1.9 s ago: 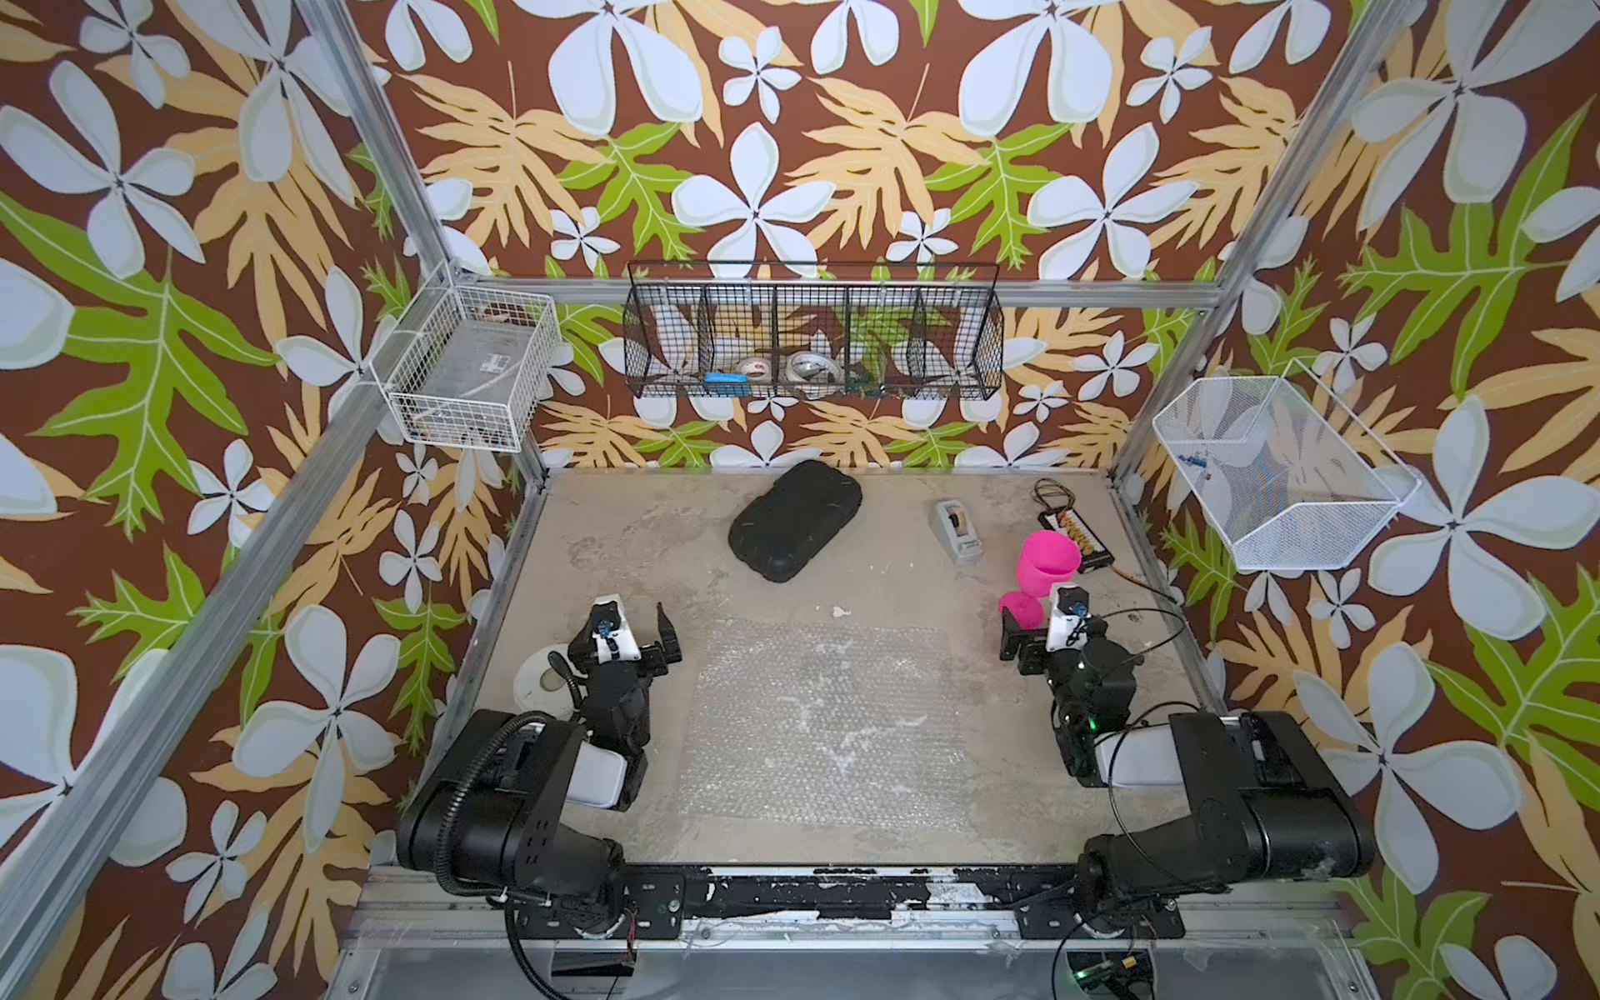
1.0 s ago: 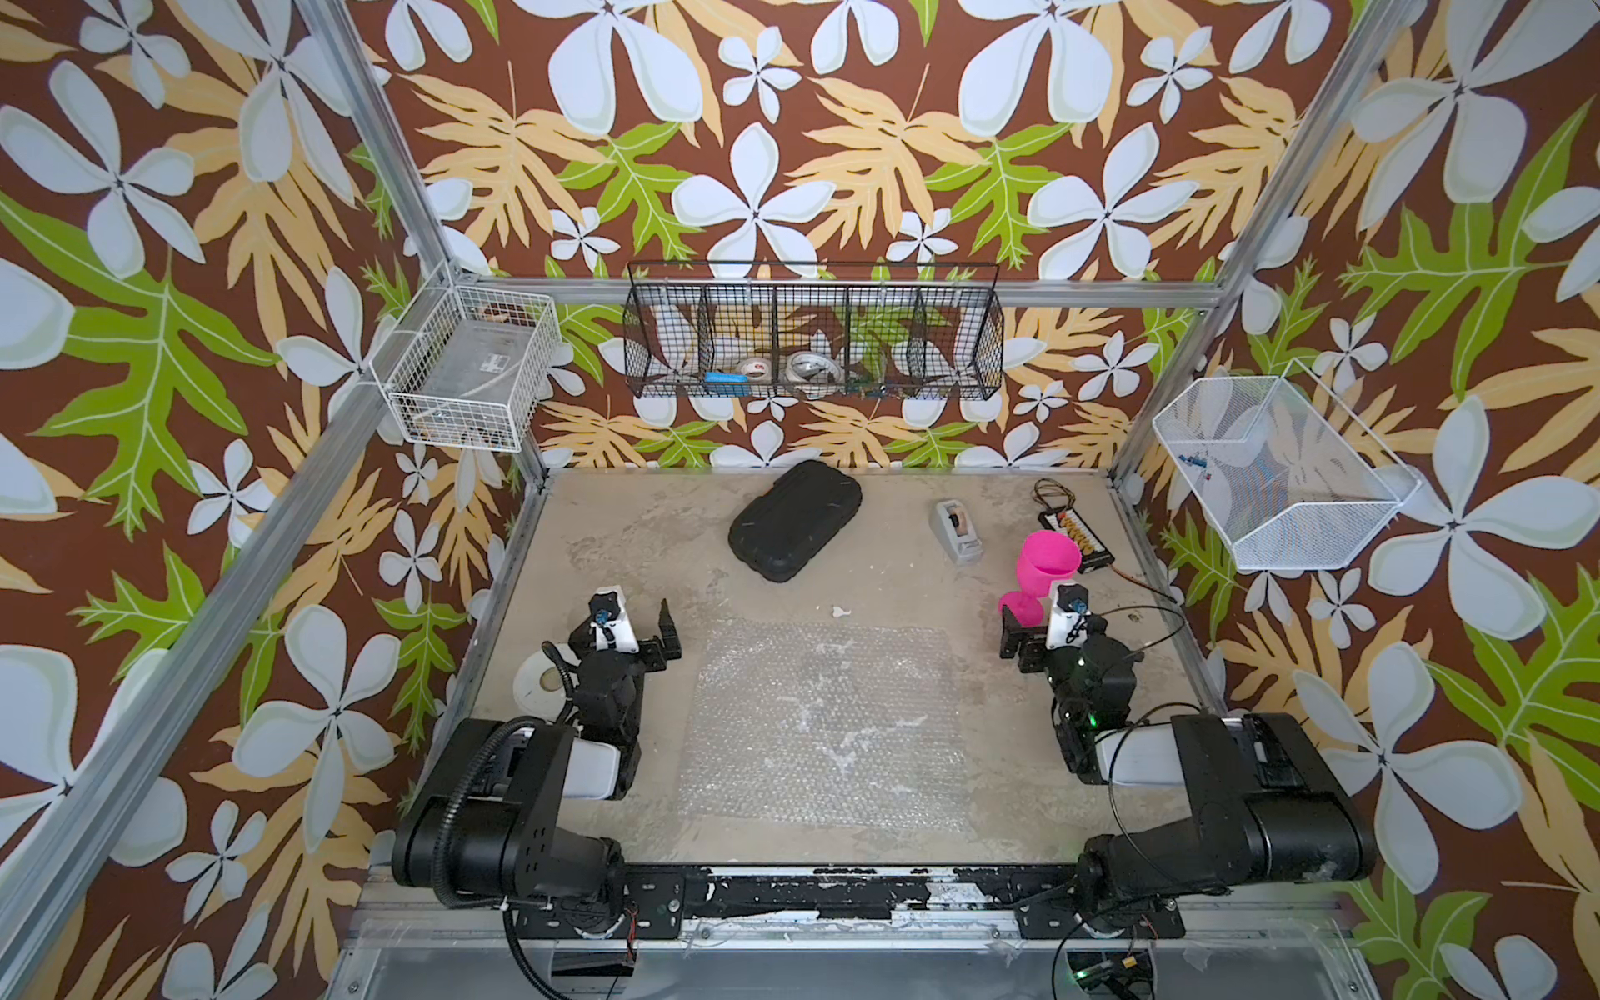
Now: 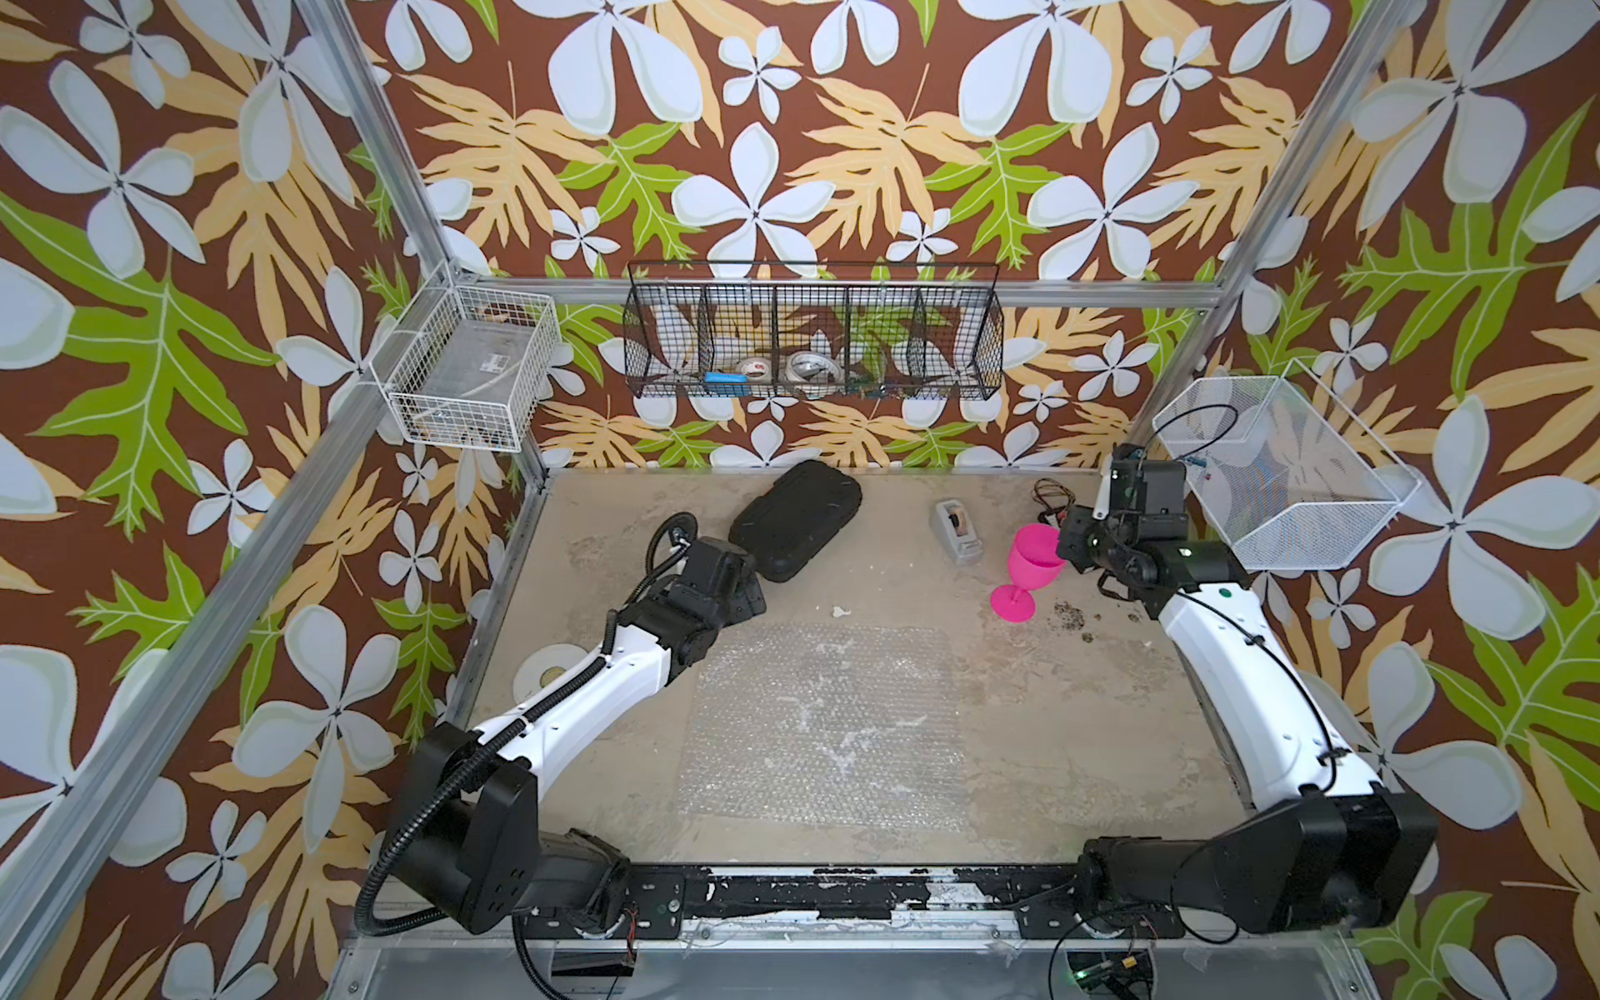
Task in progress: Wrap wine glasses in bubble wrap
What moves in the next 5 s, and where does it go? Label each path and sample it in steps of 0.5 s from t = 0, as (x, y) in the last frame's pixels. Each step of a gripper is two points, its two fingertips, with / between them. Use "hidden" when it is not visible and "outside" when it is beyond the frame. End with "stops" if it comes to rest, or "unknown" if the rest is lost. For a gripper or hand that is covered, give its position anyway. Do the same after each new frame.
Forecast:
pink wine glass: (1032, 570) (1032, 570) (1029, 563) (1018, 542) (916, 637) (824, 736) (817, 741) (817, 740) (817, 740) (817, 740) (824, 717)
robot's left gripper: (690, 602)/(746, 582) (693, 620)/(752, 607) (710, 617)/(767, 609) (722, 606)/(777, 604) (724, 588)/(780, 582) (708, 616)/(766, 615) (706, 659)/(764, 658) (676, 676)/(734, 666) (672, 674)/(730, 664) (669, 672)/(728, 662) (687, 712)/(741, 703)
robot's right gripper: (1064, 525)/(1094, 531) (1058, 545)/(1089, 550) (1052, 553)/(1071, 556) (1074, 541)/(1075, 541) (894, 609)/(895, 608) (834, 708)/(835, 707) (834, 621)/(853, 608) (827, 732)/(855, 726) (797, 780)/(828, 780) (799, 777)/(824, 780) (818, 756)/(830, 758)

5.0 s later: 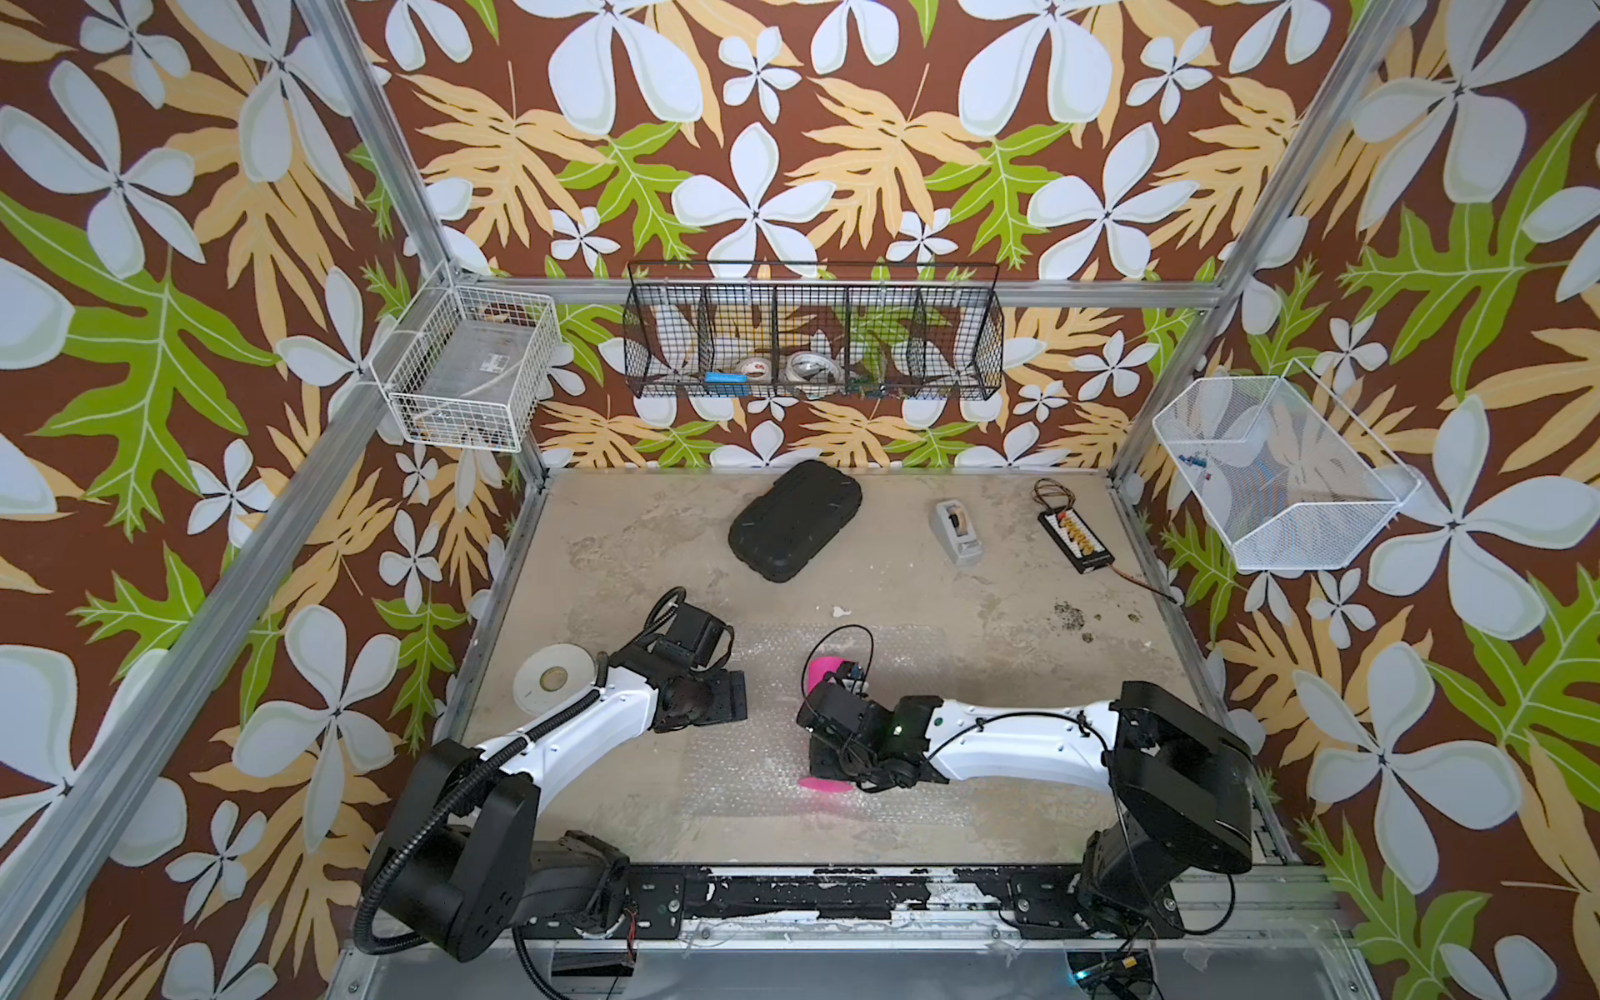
pink wine glass: (825, 715) (825, 697) (808, 701) (795, 702) (795, 700) (795, 700) (804, 700) (810, 700) (824, 698) (808, 695) (805, 695)
clear bubble wrap sheet: (823, 725) (828, 712) (828, 712) (828, 712) (830, 708) stops
robot's left gripper: (689, 714)/(743, 704) (700, 679)/(752, 670) (695, 710)/(725, 704) (710, 715)/(722, 712) (722, 701)/(723, 700) (735, 684)/(736, 683) (764, 679)/(765, 679) (751, 685)/(753, 685) stops
robot's right gripper: (818, 754)/(830, 755) (822, 738)/(830, 738) (806, 741)/(816, 740) (797, 735)/(812, 735) (794, 722)/(814, 721) (811, 712)/(828, 712) (818, 723)/(836, 724) (808, 727)/(828, 728) (813, 733)/(823, 735) (798, 732)/(808, 734) (798, 734)/(810, 735)

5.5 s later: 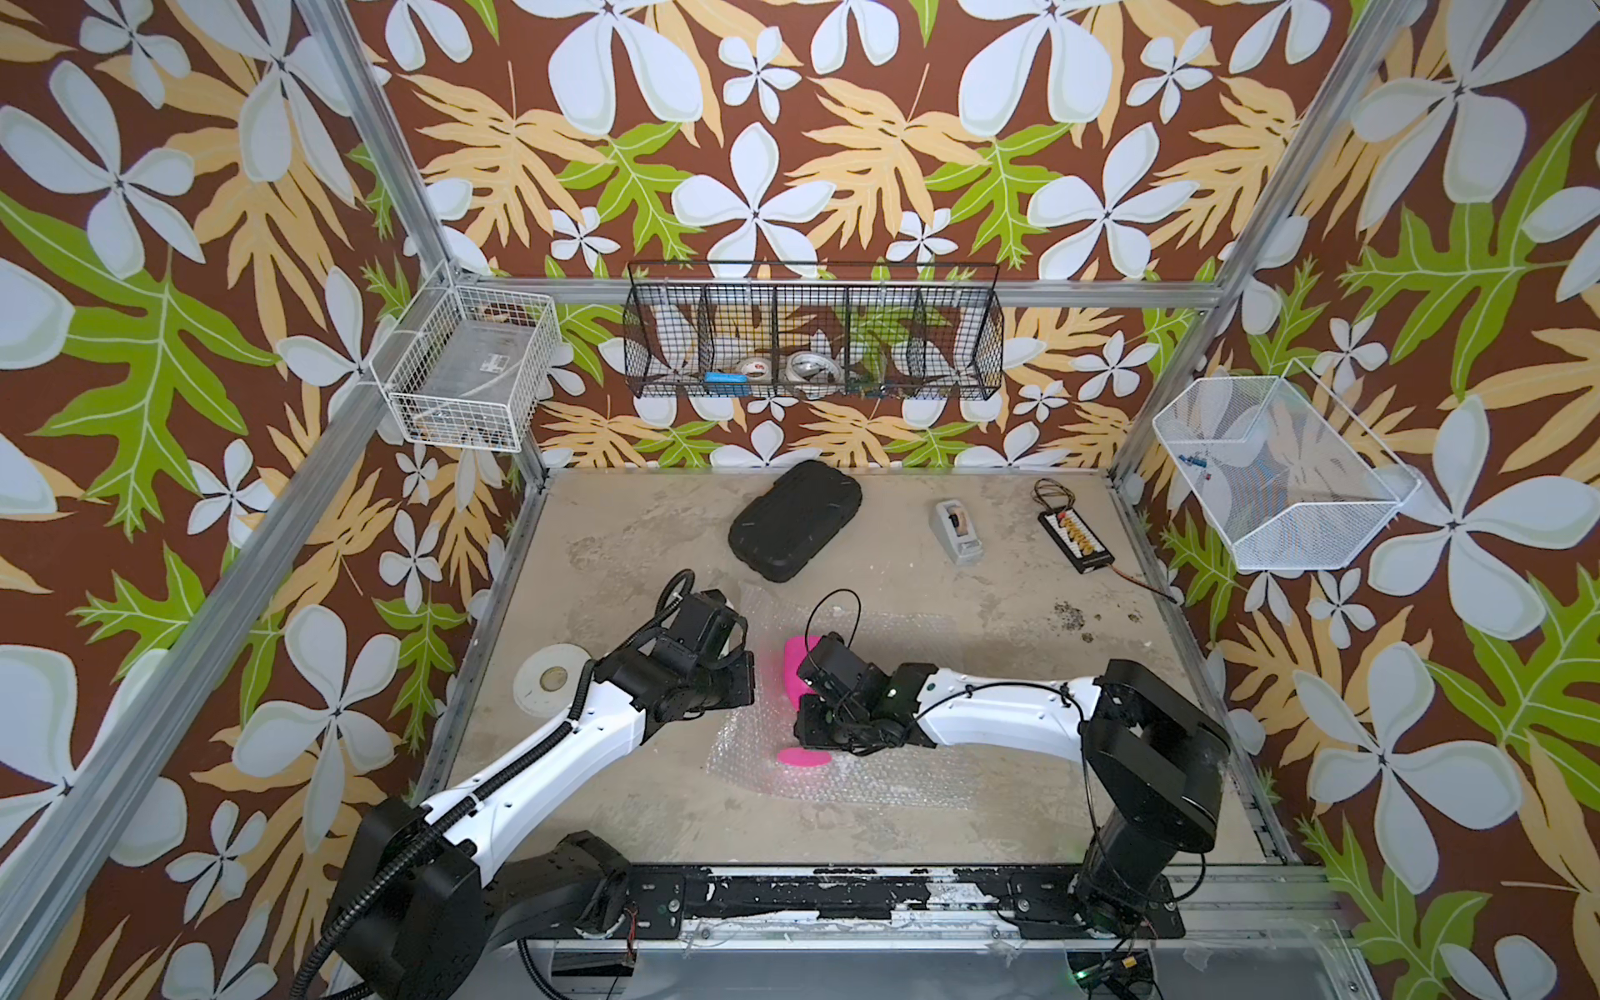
clear bubble wrap sheet: (840, 702) (845, 702) (855, 700) (864, 698) (870, 697) (874, 697) (881, 697) (883, 697) (880, 696) (866, 692) (857, 691)
robot's left gripper: (745, 682)/(747, 682) (751, 682)/(752, 681) (784, 686)/(786, 685) (803, 687)/(805, 686) (808, 686)/(809, 686) (805, 684)/(813, 682) (769, 670)/(819, 666) (788, 668)/(842, 674) stops
robot's right gripper: (796, 730)/(812, 731) (803, 709)/(825, 710) (832, 689)/(850, 690) (807, 657)/(826, 658) (796, 664)/(813, 665) (806, 666)/(808, 666) (839, 659)/(841, 659) (864, 672)/(868, 673) (866, 680)/(874, 681) (878, 685)/(891, 686) (850, 690)/(860, 691)

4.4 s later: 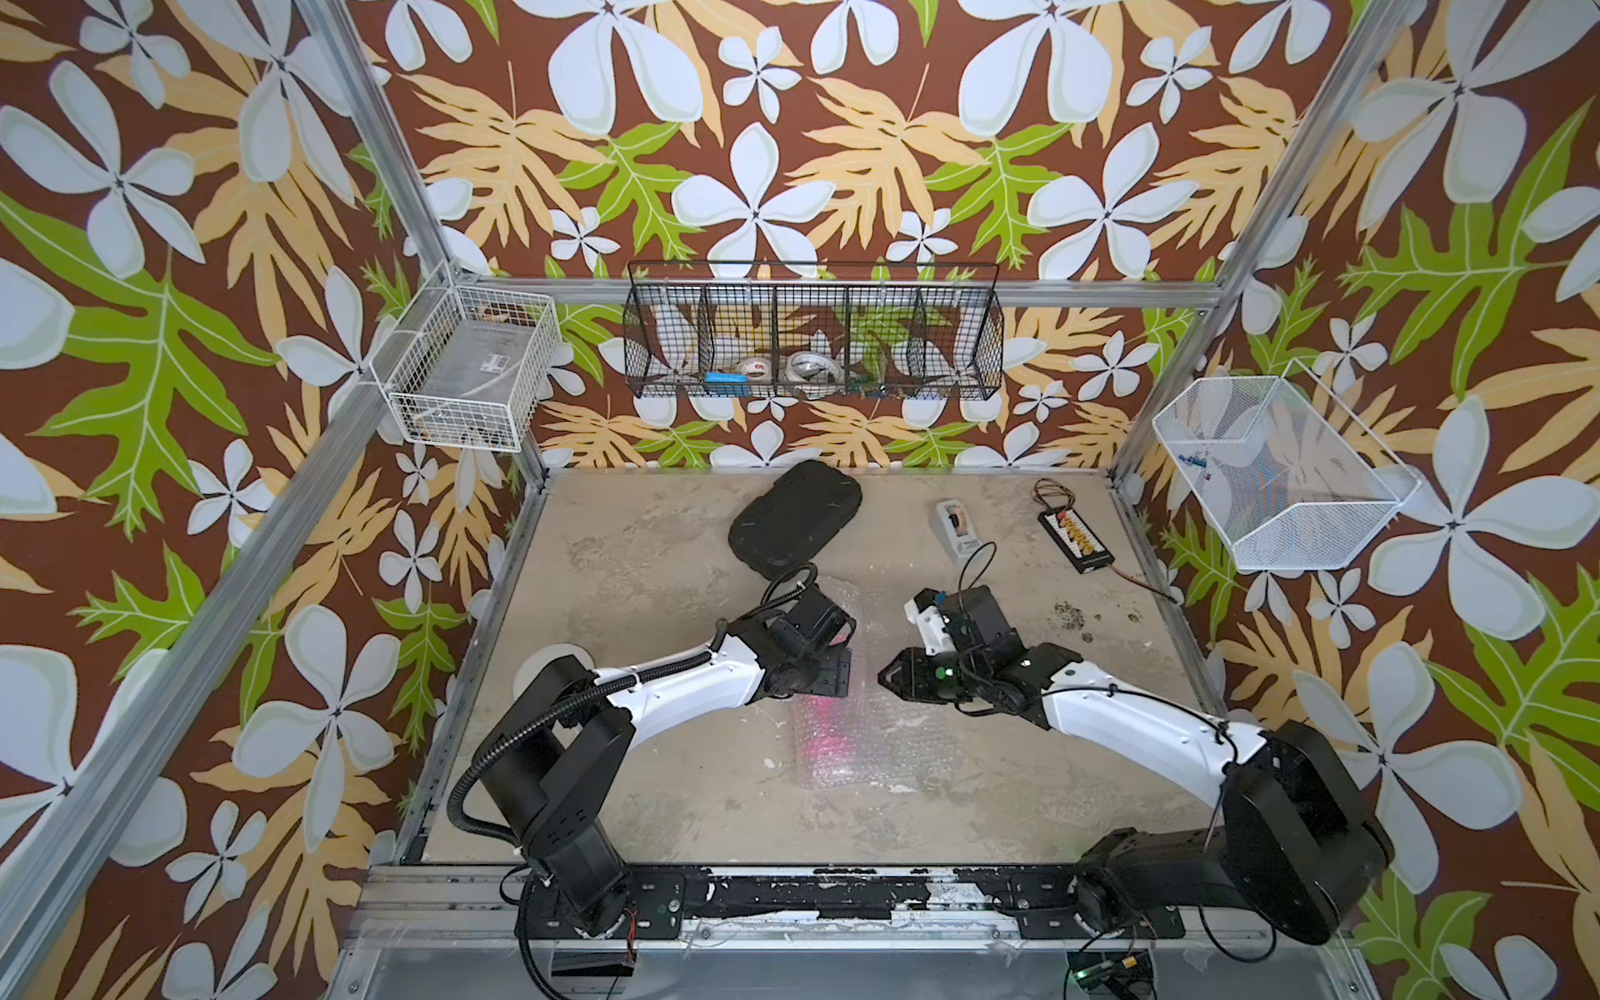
robot's left gripper: (792, 669)/(842, 673) (788, 669)/(838, 672) (781, 669)/(835, 671) (771, 653)/(828, 654) (775, 649)/(828, 652) (775, 649)/(826, 651) (777, 646)/(827, 648) (782, 643)/(830, 643) (788, 639)/(837, 642) stops
robot's right gripper: (878, 680)/(891, 681) (854, 691)/(865, 693) (843, 697)/(852, 698) (838, 700)/(846, 701) (835, 678)/(843, 679) (837, 660)/(846, 660) (823, 679)/(830, 679) (851, 657)/(862, 658) (897, 657)/(918, 659) (889, 660)/(906, 663) (884, 664)/(888, 665)

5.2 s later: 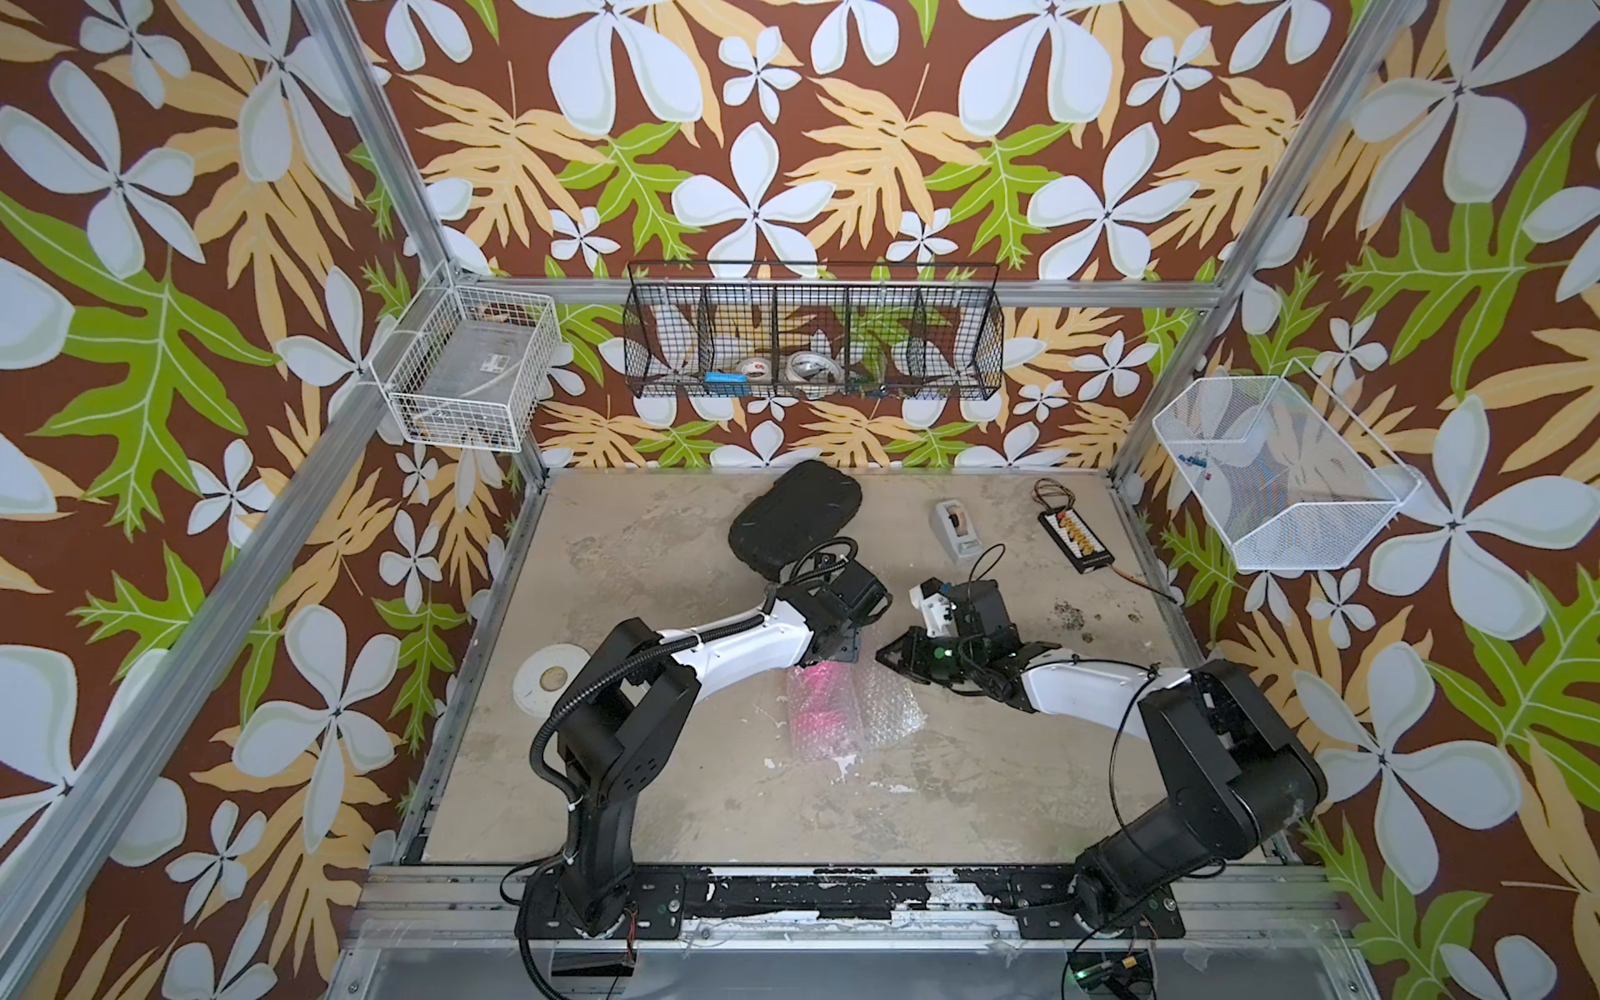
robot's right gripper: (876, 657)/(878, 657) (847, 661)/(852, 663) (836, 666)/(842, 667) (838, 668)/(848, 670) (836, 672)/(846, 673) (832, 673)/(844, 673) (835, 675)/(847, 673) (839, 668)/(853, 665) (863, 651)/(874, 652) (842, 643)/(852, 645) (839, 644)/(849, 645)

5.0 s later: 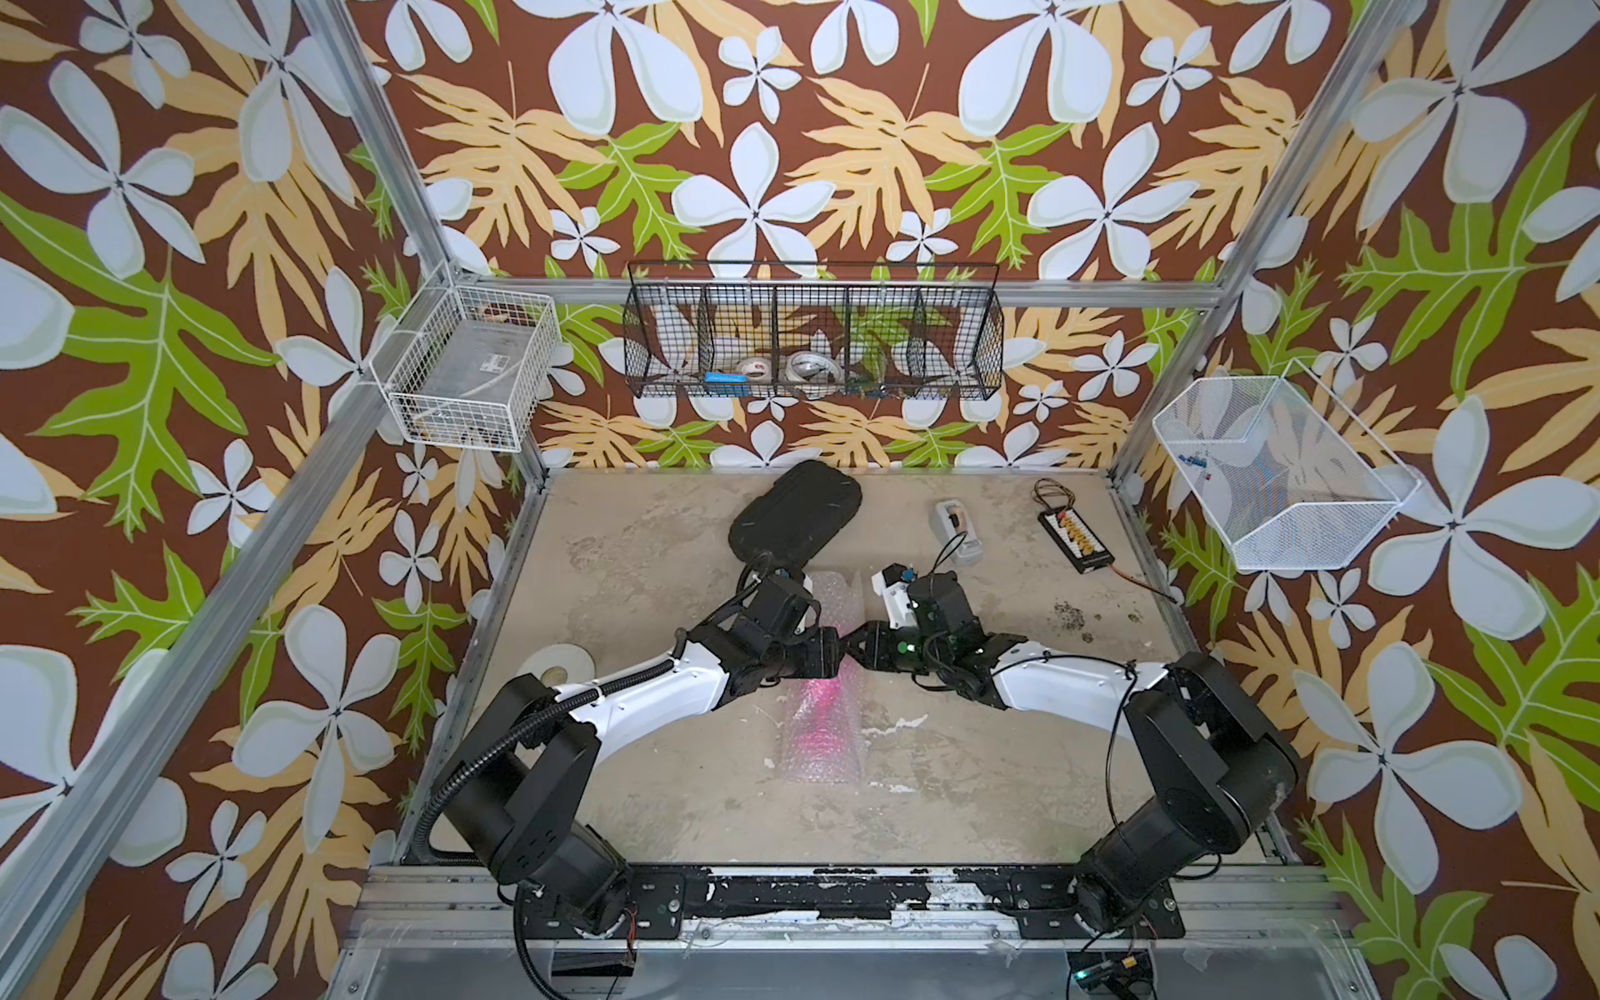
robot's right gripper: (839, 644)/(849, 645) (833, 636)/(842, 637) (840, 632)/(851, 633) (839, 700)/(848, 700) (844, 723)/(854, 722) (898, 643)/(913, 646) (985, 571)/(1005, 585) (986, 568)/(1003, 583) (978, 565)/(995, 581) (960, 564)/(972, 585) (972, 557)/(980, 585)

